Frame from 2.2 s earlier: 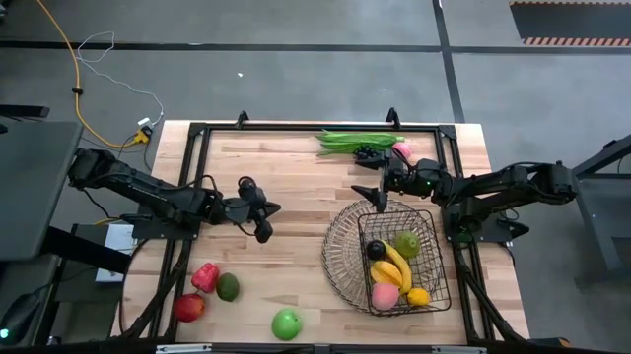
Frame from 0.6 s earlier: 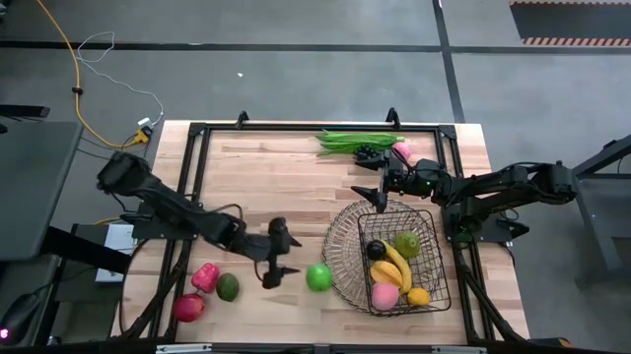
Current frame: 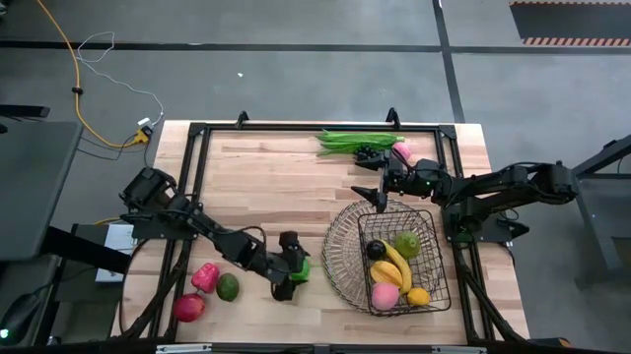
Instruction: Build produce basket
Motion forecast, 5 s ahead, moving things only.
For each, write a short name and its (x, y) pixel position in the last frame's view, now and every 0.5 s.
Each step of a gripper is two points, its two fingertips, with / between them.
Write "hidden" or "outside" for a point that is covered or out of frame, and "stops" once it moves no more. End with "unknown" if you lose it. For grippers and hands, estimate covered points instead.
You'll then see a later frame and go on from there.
green apple: (297, 269) (286, 262) (282, 241) (276, 234) (272, 229) (270, 228) (273, 225) (285, 216) (304, 205) (301, 195) (301, 195)
robot's left gripper: (310, 257)/(307, 280) (301, 251)/(297, 274) (286, 231)/(283, 254) (284, 218)/(284, 240) (278, 216)/(279, 238) (274, 216)/(275, 234) (274, 217)/(275, 232) (300, 206)/(301, 223) (304, 192)/(306, 209) (298, 182)/(301, 199) (299, 184)/(301, 201)
robot's right gripper: (351, 186)/(354, 164) (351, 186)/(354, 164) (351, 187)/(354, 165) (350, 188)/(354, 165) (350, 188)/(354, 166) (350, 188)/(354, 165) (350, 188)/(354, 166) (350, 188)/(354, 166) (350, 188)/(354, 166) (344, 196)/(346, 172) (314, 205)/(315, 180)

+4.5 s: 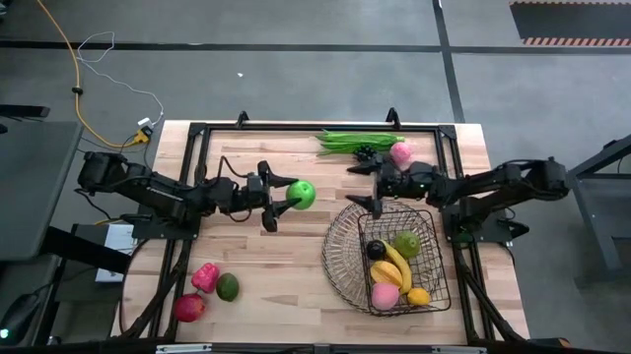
green apple: (301, 195) (301, 195) (301, 196) (301, 196) (301, 196) (305, 195) (317, 192) (335, 185) (348, 197) (379, 239) (411, 270)
robot's left gripper: (298, 182)/(301, 199) (299, 184)/(301, 201) (299, 183)/(301, 199) (299, 183)/(301, 200) (299, 183)/(301, 199) (298, 181)/(301, 201) (288, 181)/(290, 204) (270, 177)/(272, 200) stops
robot's right gripper: (344, 196)/(346, 172) (314, 205)/(315, 180) (310, 212)/(309, 185) (307, 209)/(307, 183) (308, 208)/(307, 185) (308, 205)/(307, 189) (327, 201)/(327, 184) (352, 190)/(354, 173) (355, 195)/(355, 178) (390, 248)/(391, 233) (409, 274)/(418, 263)

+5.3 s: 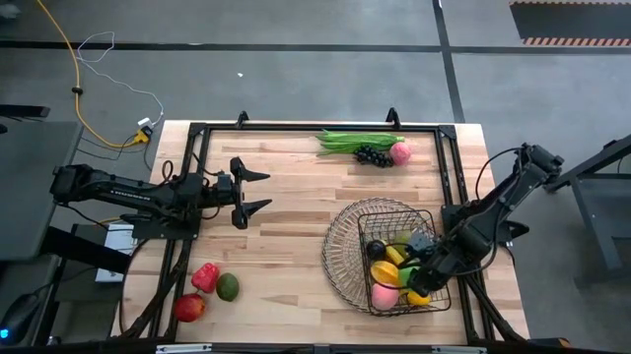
robot's right gripper: (412, 279)/(420, 266) (417, 282)/(429, 263) (402, 252)/(411, 230) (367, 223)/(366, 197) (350, 197)/(351, 173) (345, 198)/(347, 174) (345, 195)/(348, 172) (345, 190)/(350, 167) (376, 146)/(398, 142) (391, 148)/(413, 149) (392, 151)/(413, 152)

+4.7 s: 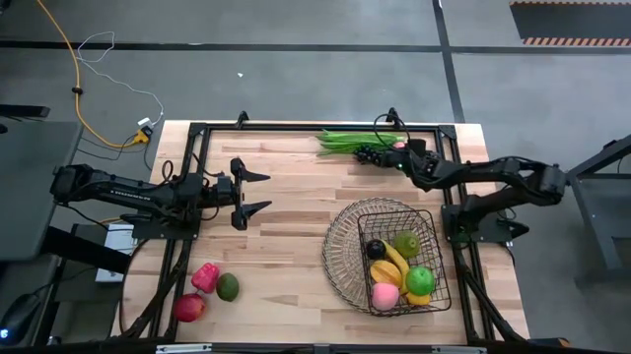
pink peach: (400, 153) (400, 153) (400, 153) (388, 153) (353, 182) (352, 192) (352, 193) (355, 209) (366, 232) (387, 254) (399, 258)
robot's right gripper: (392, 150)/(414, 151) (392, 153)/(413, 154) (393, 153)/(412, 154) (391, 149)/(408, 147) (350, 191)/(353, 173) (351, 203)/(350, 183) (351, 203)/(350, 183) (351, 203)/(350, 183) (365, 248)/(355, 231) (391, 258)/(395, 241) (399, 270)/(401, 251)

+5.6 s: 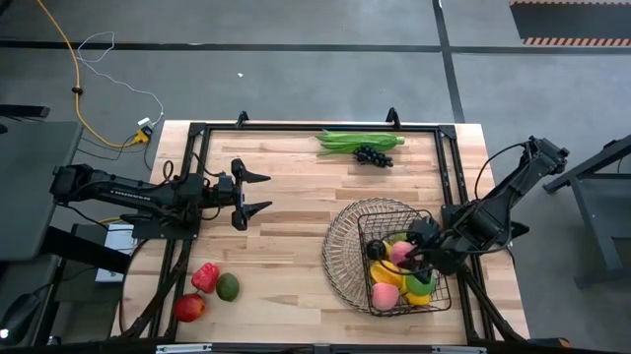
robot's left gripper: (271, 179)/(272, 202) (271, 179)/(272, 203) (271, 179)/(272, 202) (271, 179)/(272, 202) (271, 179)/(272, 202) (271, 179)/(272, 202) (270, 178)/(272, 200) (263, 201)/(271, 219) (238, 258)/(243, 279) (229, 273)/(228, 296) (224, 273)/(222, 295)
robot's right gripper: (398, 264)/(404, 244) (392, 254)/(401, 232) (373, 212)/(383, 188) (355, 190)/(358, 165) (353, 188)/(356, 165) stops

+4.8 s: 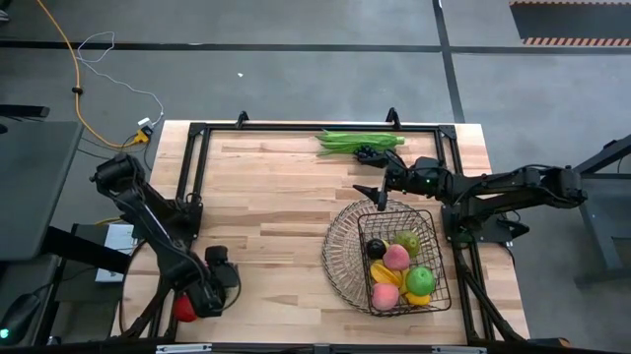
robot's left gripper: (229, 273)/(227, 296) (226, 271)/(224, 293) (226, 268)/(229, 290) (214, 269)/(217, 291) (217, 260)/(218, 282) (215, 265)/(216, 287) (216, 263)/(217, 284) (224, 262)/(224, 280) (285, 220)/(284, 240) (288, 187)/(289, 205) (287, 187)/(289, 205)

